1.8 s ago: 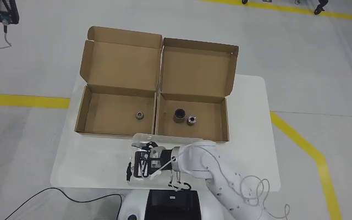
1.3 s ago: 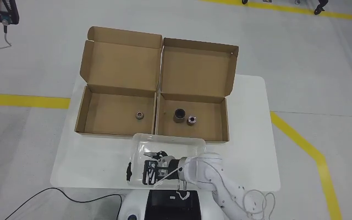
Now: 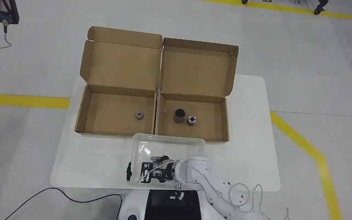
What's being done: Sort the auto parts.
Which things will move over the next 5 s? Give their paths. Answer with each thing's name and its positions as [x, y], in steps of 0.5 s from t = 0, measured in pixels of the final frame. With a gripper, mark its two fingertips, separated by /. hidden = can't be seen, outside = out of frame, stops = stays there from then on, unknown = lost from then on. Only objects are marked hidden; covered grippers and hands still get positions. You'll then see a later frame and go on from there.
metal roller bearing: hidden hidden [146, 161] [135, 147] [129, 117] [126, 101] [132, 96] [130, 97] hidden hidden hidden
robot's right gripper: [152, 179]/[154, 159] [151, 167]/[152, 164] [143, 165]/[144, 162] [132, 152]/[133, 148] [127, 123]/[128, 118] [122, 110]/[123, 105] [132, 103]/[134, 99] [127, 102]/[129, 98] [125, 101]/[127, 98] [121, 115]/[122, 113] [124, 123]/[125, 120]

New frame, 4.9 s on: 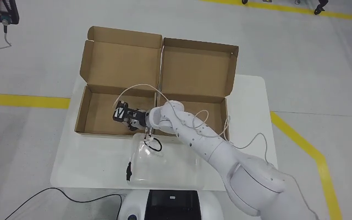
robot's right gripper: [123, 122]/[123, 120] [124, 126]/[128, 116] [117, 124]/[129, 95] [113, 118]/[126, 86] [125, 117]/[141, 84] [148, 118]/[170, 86] [173, 121]/[202, 93] [199, 131]/[235, 109] [216, 142]/[259, 127] [218, 144]/[262, 130] [218, 144]/[262, 130]

